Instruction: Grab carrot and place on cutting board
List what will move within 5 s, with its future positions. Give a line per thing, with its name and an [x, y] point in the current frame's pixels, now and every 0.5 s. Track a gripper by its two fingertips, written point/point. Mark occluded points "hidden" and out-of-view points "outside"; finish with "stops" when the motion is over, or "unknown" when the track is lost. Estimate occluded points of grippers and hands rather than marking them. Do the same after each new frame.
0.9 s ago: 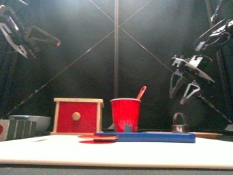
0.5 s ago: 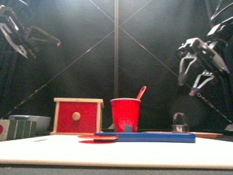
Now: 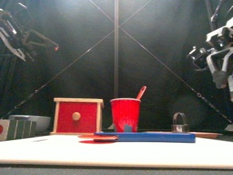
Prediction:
orange toy carrot with green leaves: hidden hidden hidden hidden [232, 131] [212, 121] [189, 111] [168, 107] [146, 102] [143, 107] [140, 113]
left gripper: [33, 61]/[58, 49] [33, 62]/[57, 50] [32, 62]/[57, 51] [32, 62]/[56, 51] [32, 62]/[56, 51] [32, 63]/[56, 52] [31, 65]/[55, 54] [31, 67]/[56, 58] [31, 70]/[56, 62] stops
right gripper: [221, 88]/[232, 101] outside outside outside [232, 128]/[232, 130] [200, 110]/[201, 111] [168, 94]/[171, 95] [154, 90]/[157, 91] [139, 85]/[142, 87] [138, 89]/[142, 90] [134, 95]/[138, 96]

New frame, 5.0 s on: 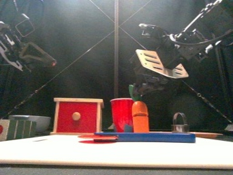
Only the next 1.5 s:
right gripper: [134, 95]/[138, 96] [134, 96]/[138, 98] [131, 97]/[143, 98] [131, 96]/[143, 96]

